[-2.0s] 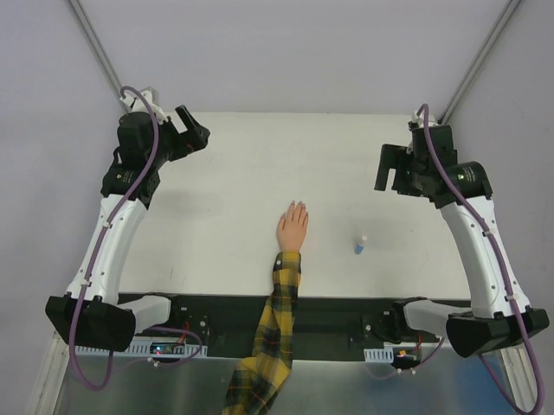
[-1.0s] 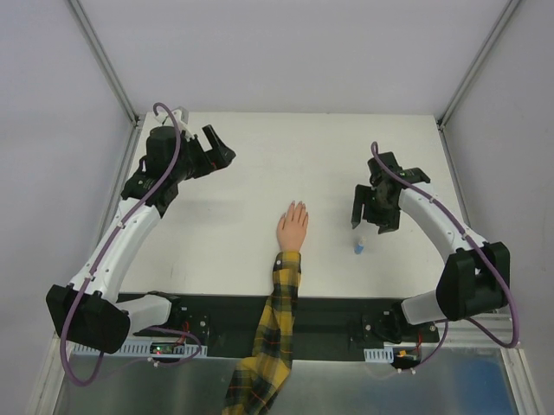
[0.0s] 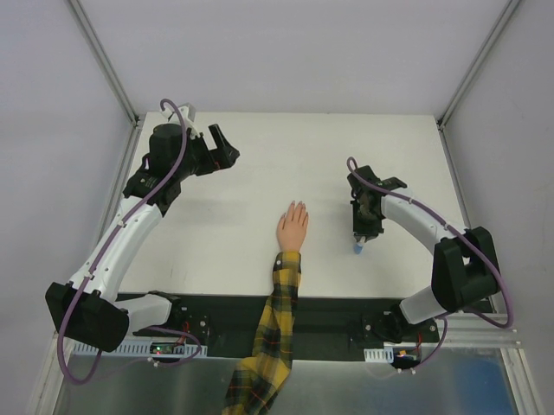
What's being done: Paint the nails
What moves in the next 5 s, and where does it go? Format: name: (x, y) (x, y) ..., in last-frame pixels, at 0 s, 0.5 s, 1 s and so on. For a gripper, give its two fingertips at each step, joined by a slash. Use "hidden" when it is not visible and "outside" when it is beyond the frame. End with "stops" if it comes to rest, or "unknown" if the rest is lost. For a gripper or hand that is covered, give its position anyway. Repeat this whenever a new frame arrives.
blue nail polish bottle with white cap: (359, 246) (334, 215) (316, 224) (312, 222) (310, 220) (311, 210) (310, 195) (306, 183) (302, 170) (298, 164) (296, 162)
robot's left gripper: (210, 156)/(238, 151) (240, 159)/(261, 164) (294, 208)/(296, 216) (308, 222)/(305, 228) (309, 227)/(307, 230) (312, 218)/(311, 220) (306, 190)/(307, 193) (301, 175)/(305, 178) (298, 171)/(301, 174) (298, 172)/(301, 175) (296, 171)/(296, 174)
robot's right gripper: (360, 240)/(363, 240) (336, 210)/(338, 209) (320, 218)/(321, 217) (315, 218)/(316, 216) (313, 214)/(314, 212) (309, 207)/(321, 198) (314, 180)/(331, 184) (304, 155)/(314, 160) (300, 154)/(310, 159) (301, 158)/(303, 158) (291, 154)/(292, 153)

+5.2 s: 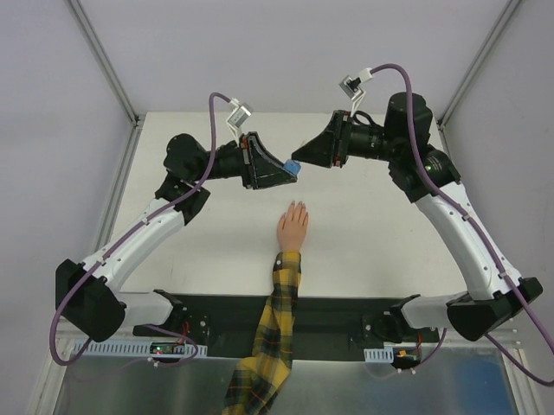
blue nail polish bottle with white cap: (295, 162) (289, 151) (293, 146) (293, 148) (288, 150) (285, 146) (296, 147) (298, 156) (295, 157) (293, 150) (299, 150)
robot's left gripper: (296, 172)/(296, 175) (290, 159)/(292, 162) (294, 153)/(297, 156) (294, 158)/(296, 161) (293, 165)/(293, 167) (286, 157)/(289, 159) (297, 156)/(301, 159) (303, 167)/(305, 171) (302, 177)/(301, 179) (290, 159)/(293, 162) (302, 159)/(306, 162)
robot's right gripper: (292, 155)/(296, 153) (294, 143)/(314, 147) (291, 140)/(300, 142) (294, 146)/(295, 146) (288, 154)/(292, 150) (294, 138)/(315, 138) (294, 140)/(306, 143) (300, 151)/(303, 151) (296, 159)/(297, 158) (307, 144)/(325, 145) (298, 144)/(314, 146)

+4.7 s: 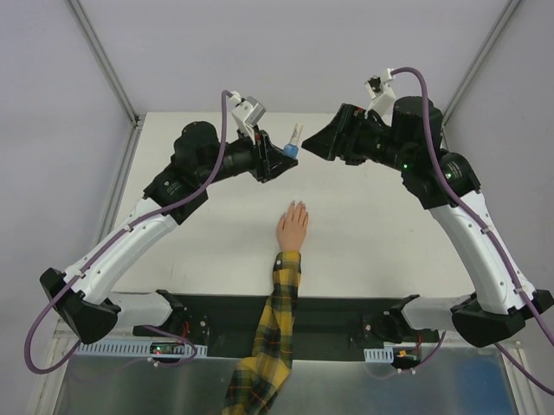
blue nail polish bottle with white cap: (293, 145) (303, 153) (300, 155) (291, 154) (284, 151) (286, 148) (294, 149) (298, 162) (294, 173) (291, 162) (290, 162)
robot's left gripper: (294, 155)/(298, 158) (304, 160)/(307, 164) (305, 168)/(307, 171) (299, 172)/(300, 175) (285, 156)/(288, 159) (289, 156)/(293, 159) (296, 157)/(300, 160) (305, 179)/(306, 182) (304, 183)/(304, 186) (298, 172)/(299, 175) (297, 172)/(299, 176)
robot's right gripper: (304, 143)/(323, 146) (302, 145)/(309, 146) (299, 153)/(301, 152) (292, 156)/(295, 152) (297, 134)/(322, 135) (294, 139)/(316, 141) (290, 144)/(300, 144) (292, 162)/(294, 161) (287, 167)/(289, 164) (292, 149)/(306, 142) (282, 154)/(292, 150)

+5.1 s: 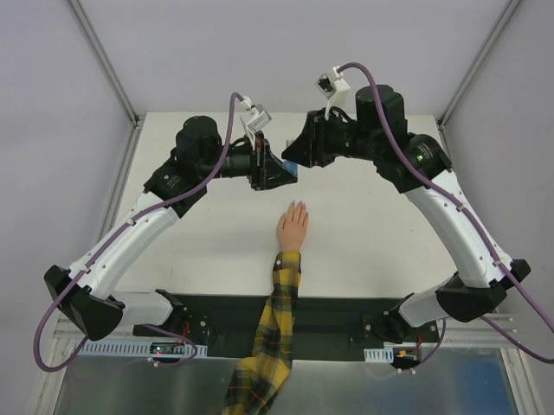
robot's left gripper: (296, 172)/(298, 175) (296, 172)/(298, 175) (290, 168)/(292, 171) (287, 165)/(290, 168) (292, 174)/(294, 178) (294, 181)/(293, 184) (286, 165)/(288, 168) (291, 164)/(294, 167) (291, 172)/(293, 175) (295, 185)/(295, 188) (292, 180)/(293, 184)
robot's right gripper: (284, 153)/(290, 151) (292, 154)/(295, 153) (292, 154)/(307, 151) (284, 144)/(301, 144) (287, 153)/(289, 153) (286, 159)/(287, 158) (298, 147)/(318, 143) (287, 145)/(301, 144) (291, 154)/(292, 153) (289, 164)/(290, 163) (294, 153)/(305, 147)

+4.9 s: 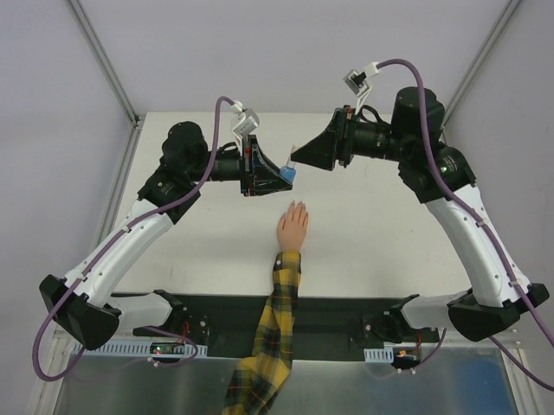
blue nail polish bottle with white cap: (289, 168) (288, 175) (288, 178) (289, 178) (290, 183) (291, 181) (279, 156) (284, 158) (287, 167) (288, 180) (290, 177)
robot's left gripper: (292, 179)/(293, 182) (291, 185)/(292, 189) (291, 190)/(291, 194) (291, 190)/(292, 194) (292, 194)/(292, 198) (292, 194)/(292, 197) (281, 164)/(284, 168) (286, 166)/(290, 170) (288, 172)/(291, 176) (292, 193)/(292, 197) (293, 190)/(293, 194)
robot's right gripper: (292, 156)/(301, 150) (289, 164)/(301, 160) (290, 170)/(295, 167) (292, 170)/(294, 169) (294, 175)/(295, 173) (290, 177)/(293, 173) (286, 149)/(307, 148) (282, 150)/(295, 151) (286, 158)/(289, 158) (285, 176)/(285, 174) (284, 177)/(287, 169)

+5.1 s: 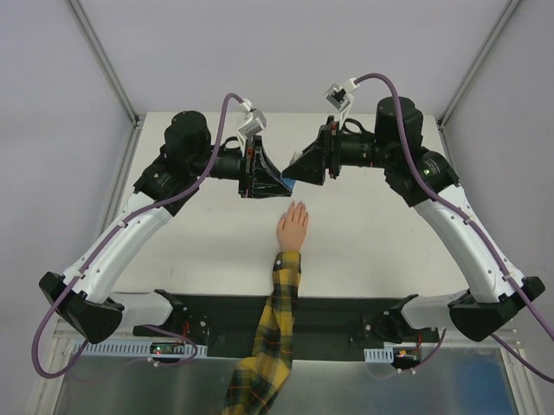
blue nail polish bottle with white cap: (290, 176) (276, 150) (279, 151) (283, 161) (286, 167) (275, 148) (281, 151) (286, 160) (291, 172) (291, 168) (289, 167)
robot's left gripper: (293, 184)/(293, 188) (280, 158)/(282, 162) (281, 159)/(284, 163) (291, 180)/(291, 184) (290, 176)/(291, 180) (276, 152)/(279, 157) (281, 154)/(285, 159) (294, 176)/(295, 180) (295, 184)/(295, 188) (294, 177)/(294, 182) (293, 176)/(293, 181)
robot's right gripper: (283, 172)/(291, 162) (278, 143)/(299, 137) (275, 140)/(282, 138) (279, 157)/(279, 155) (280, 157)/(284, 149) (274, 141)/(299, 131) (270, 142)/(284, 139) (285, 159)/(286, 158) (284, 165)/(285, 163) (284, 164)/(288, 158) (283, 168)/(296, 151)

